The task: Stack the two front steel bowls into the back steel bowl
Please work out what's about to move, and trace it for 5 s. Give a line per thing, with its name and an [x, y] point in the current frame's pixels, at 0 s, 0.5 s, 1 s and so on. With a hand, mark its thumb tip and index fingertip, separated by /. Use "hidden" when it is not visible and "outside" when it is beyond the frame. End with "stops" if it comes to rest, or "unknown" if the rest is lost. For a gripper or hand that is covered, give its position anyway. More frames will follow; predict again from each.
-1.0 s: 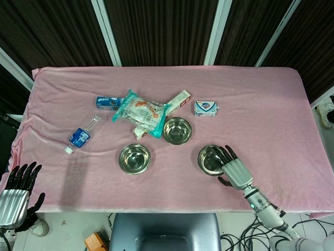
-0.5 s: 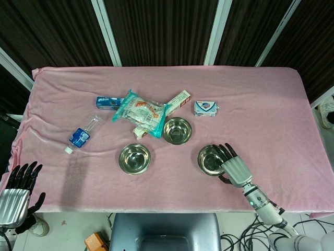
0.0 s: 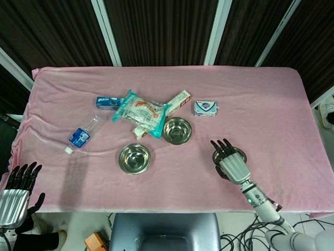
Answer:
steel bowl: [230, 158] [219, 123] [188, 121] [178, 126] [178, 128] stops
steel bowl: [135, 159] [135, 159] [135, 159] [135, 159] [135, 159] [135, 159] [135, 159] [135, 159] [135, 159] [135, 159] [144, 157]
left robot hand: [43, 193]/[41, 165] [43, 193]/[41, 165] [41, 191]/[38, 163] [41, 191]/[38, 163] [42, 191]/[40, 163] [45, 191]/[43, 163] [61, 189]/[63, 163] [99, 188]/[109, 166] [126, 181]/[136, 166] [131, 173]/[136, 161] [135, 165]/[138, 160]
right robot hand: [216, 166]/[217, 158] [204, 134]/[204, 127] [174, 132]/[173, 125] [165, 136]/[163, 129] [169, 139]/[162, 123] [180, 144]/[169, 119] [232, 165]/[226, 135] [273, 186]/[278, 154] [284, 186]/[294, 152] [286, 188]/[297, 154] [295, 190]/[310, 155]

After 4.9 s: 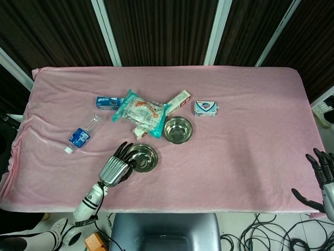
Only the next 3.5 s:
steel bowl: [178, 130] [178, 130] [178, 130] [178, 130] [178, 130] [178, 130] [182, 132] [184, 134]
steel bowl: [142, 158] [152, 154] [168, 130] [172, 129] [178, 129] [179, 129] [182, 132] [184, 133]
steel bowl: [177, 131] [177, 131] [177, 131] [177, 131] [178, 130] [178, 130] [182, 133] [184, 134]
teal snack bag: [141, 113] [141, 113] [141, 113] [141, 113] [141, 113] [142, 113] [146, 116] [147, 117]
left robot hand: [133, 167]/[135, 163] [147, 153]/[150, 148] [162, 127]/[166, 123] [169, 124]/[172, 121] [167, 130]/[169, 123] [167, 141]/[173, 124] [162, 147]/[168, 130] [116, 157]/[122, 135]
right robot hand: [292, 189]/[306, 154] [306, 194]/[329, 158] [313, 196]/[333, 161] [316, 194]/[333, 160] [315, 194]/[333, 159] [311, 194]/[332, 157] [307, 195]/[328, 158] [302, 195]/[319, 159]

